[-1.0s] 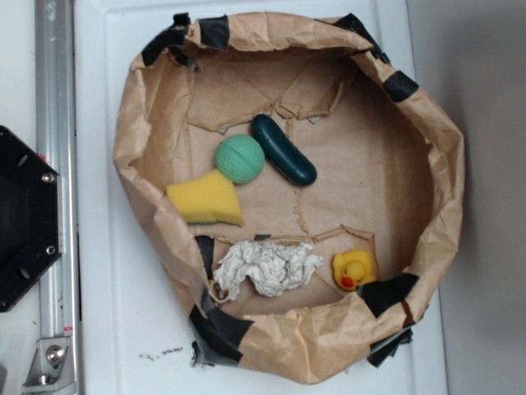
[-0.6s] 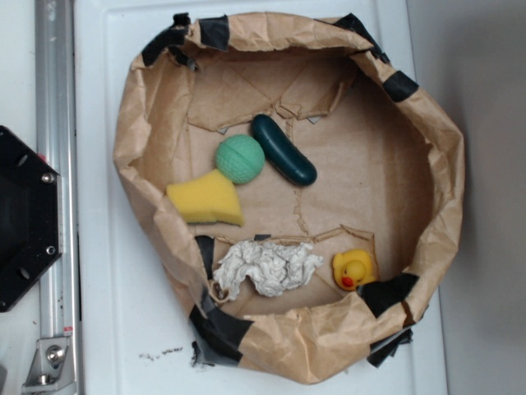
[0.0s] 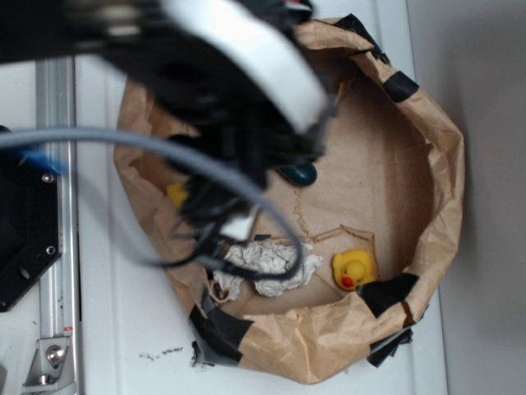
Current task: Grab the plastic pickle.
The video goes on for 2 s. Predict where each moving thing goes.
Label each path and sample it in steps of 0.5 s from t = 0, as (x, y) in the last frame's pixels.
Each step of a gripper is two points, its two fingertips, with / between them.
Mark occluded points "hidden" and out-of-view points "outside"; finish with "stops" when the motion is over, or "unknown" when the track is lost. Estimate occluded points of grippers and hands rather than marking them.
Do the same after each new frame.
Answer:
green dimpled ball: hidden (240, 159) (241, 161) (225, 156) hidden
black robot gripper: (220, 179)/(271, 140) (261, 168)/(309, 134) (261, 163)/(298, 136) (241, 161)/(270, 136) (235, 156)/(263, 133)

